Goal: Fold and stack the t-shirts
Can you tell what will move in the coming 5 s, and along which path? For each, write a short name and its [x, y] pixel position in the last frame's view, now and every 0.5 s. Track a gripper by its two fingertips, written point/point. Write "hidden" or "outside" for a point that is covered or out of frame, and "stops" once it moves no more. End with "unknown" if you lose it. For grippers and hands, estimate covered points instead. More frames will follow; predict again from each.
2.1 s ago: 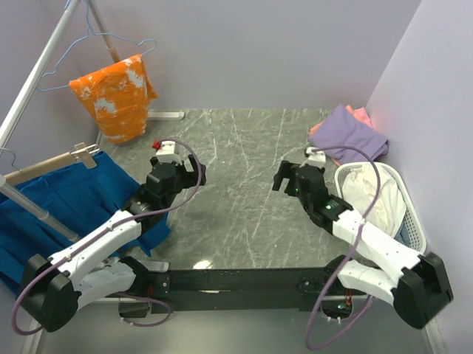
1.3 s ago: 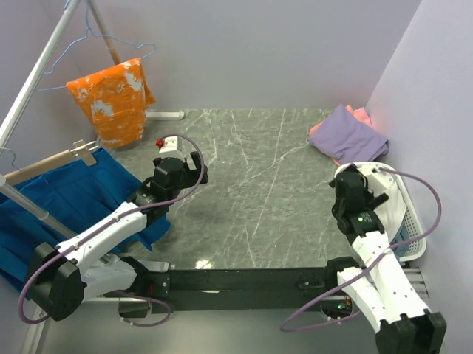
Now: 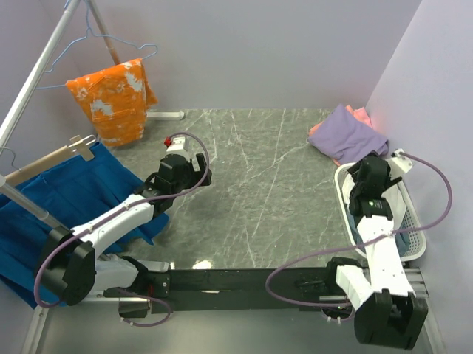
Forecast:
white t-shirt with red Coca-Cola print: [375, 201] [375, 201] [370, 192] [339, 167] [295, 152] [271, 165] [249, 176] [246, 176] [243, 174] [235, 183] [236, 184]
robot's left gripper: [187, 174]/[210, 172] [185, 176]/[207, 173] [187, 177]/[208, 174] [188, 175]/[209, 172] [178, 174]/[200, 168] [184, 176]/[203, 171] [205, 204]/[224, 204] [222, 202]/[245, 206] [218, 191]/[218, 191] [189, 165]/[189, 165] [166, 183]/[193, 177]
robot's right gripper: [361, 165]/[375, 179] [349, 185]/[349, 185] [369, 162]/[369, 162] [369, 115]/[369, 115] [285, 119]/[285, 119] [261, 142]/[267, 143] [287, 155]/[302, 159] [281, 174]/[295, 178] [276, 180]/[289, 183] [270, 163]/[283, 166] [272, 191]/[286, 194]

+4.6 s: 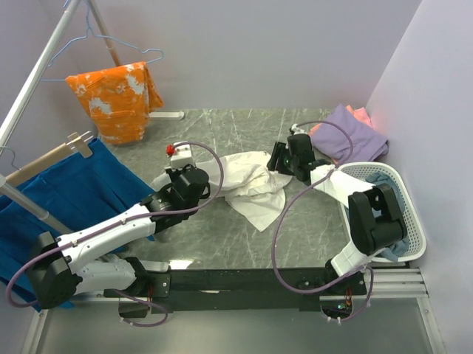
white t-shirt with red Coca-Cola print: [235, 183] [237, 184] [235, 185] [231, 189] [237, 204] [248, 221] [254, 227] stops
robot's left gripper: [186, 167]/[188, 166] [166, 191]/[192, 185] [176, 201]/[201, 197] [194, 190]/[194, 190] [173, 162]/[177, 161] [196, 185]/[196, 185] [226, 226]/[233, 229] [240, 251]/[246, 256] [238, 238]/[255, 249] [232, 234]/[253, 249] [241, 238]/[259, 253]
robot's right gripper: [267, 165]/[280, 167] [275, 199]/[289, 201] [267, 201]/[280, 203] [270, 188]/[270, 188] [314, 173]/[314, 173] [299, 186]/[299, 186] [299, 187]/[299, 187] [300, 189]/[300, 189] stops

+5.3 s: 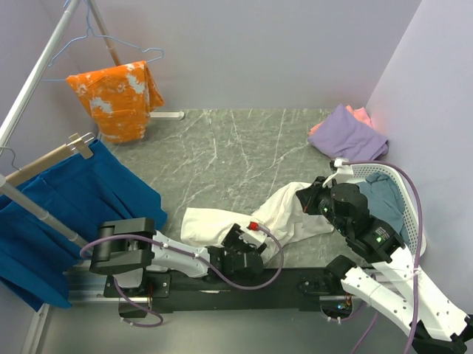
white t-shirt with red Coca-Cola print: [254, 227] [254, 226] [234, 219] [219, 213] [218, 212] [218, 212] [218, 212] [220, 209] [229, 196] [225, 202] [224, 203]
robot's left gripper: [238, 232]/[254, 243] [241, 227]/[241, 227] [210, 177]/[210, 177] [203, 156]/[203, 156] [194, 156]/[194, 156] [194, 159]/[194, 159] [194, 160]/[194, 160] [194, 160]/[194, 160] [190, 161]/[190, 161] [194, 163]/[194, 163] [198, 164]/[198, 164]
robot's right gripper: [297, 191]/[297, 191] [297, 192]/[297, 192] [297, 198]/[297, 198] [281, 202]/[298, 208] [260, 175]/[278, 178] [264, 180]/[279, 184] [272, 182]/[286, 185] [279, 182]/[279, 182] [325, 168]/[325, 168] [321, 169]/[328, 172] [294, 175]/[305, 180]

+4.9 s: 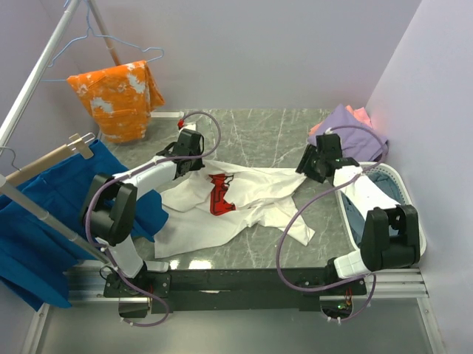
white t-shirt with red Coca-Cola print: [224, 203] [224, 203] [224, 203] [224, 203] [224, 203] [224, 203] [224, 199] [225, 186] [221, 182] [220, 181] [223, 185]
robot's left gripper: [198, 163]/[198, 163] [198, 164]/[198, 164] [198, 164]/[198, 164] [198, 164]/[198, 164] [199, 164]/[199, 164] [199, 164]/[199, 164] [198, 157]/[198, 157] [199, 138]/[199, 138] [172, 134]/[191, 131] [200, 161]/[219, 158] [203, 174]/[222, 172]
robot's right gripper: [297, 170]/[309, 176] [279, 182]/[289, 188] [274, 189]/[285, 194] [271, 193]/[281, 198] [273, 196]/[282, 201] [275, 195]/[275, 195] [285, 149]/[285, 149] [285, 124]/[285, 124] [279, 116]/[289, 123] [242, 143]/[253, 147] [260, 173]/[272, 175]

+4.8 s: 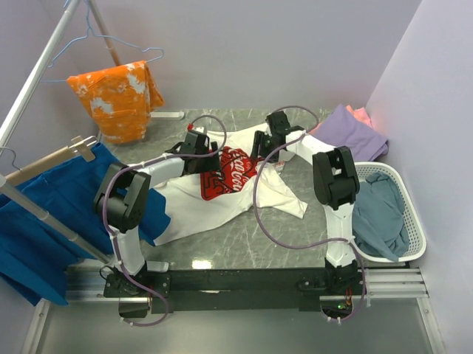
white t-shirt with red Coca-Cola print: [220, 181] [228, 192] [228, 194] [228, 197] [228, 198] [227, 198] [227, 198] [224, 196] stops
robot's left gripper: [202, 170]/[221, 167] [204, 178]/[222, 176] [198, 187]/[217, 185] [185, 169]/[203, 167] [187, 176]/[202, 176] [192, 176]/[205, 176] [196, 169]/[196, 169] [168, 138]/[171, 138] [151, 141]/[173, 138] [185, 175]/[208, 172] [185, 181]/[208, 178]
robot's right gripper: [250, 160]/[261, 163] [274, 201]/[289, 200] [281, 203]/[298, 204] [246, 194]/[259, 197] [241, 200]/[253, 203] [239, 201]/[250, 203] [239, 201]/[251, 203] [242, 201]/[253, 203] [263, 185]/[277, 189] [273, 169]/[285, 174] [281, 175]/[286, 177]

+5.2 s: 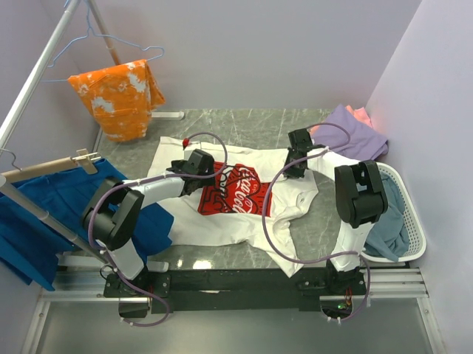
robot's left gripper: [185, 181]/[208, 179] [185, 182]/[208, 180] [181, 183]/[204, 181] [159, 162]/[180, 153] [157, 157]/[177, 148] [160, 141]/[178, 131] [165, 142]/[177, 136] [166, 140]/[175, 135] [170, 136]/[171, 135] [169, 136]/[169, 136] [165, 143]/[165, 143]
robot's right gripper: [286, 176]/[288, 176] [294, 179]/[294, 179] [303, 178]/[313, 184] [297, 177]/[308, 182] [283, 166]/[293, 170] [278, 172]/[288, 176] [278, 175]/[288, 179] [281, 180]/[291, 184] [282, 182]/[292, 185] [290, 180]/[300, 184] [301, 180]/[311, 185]

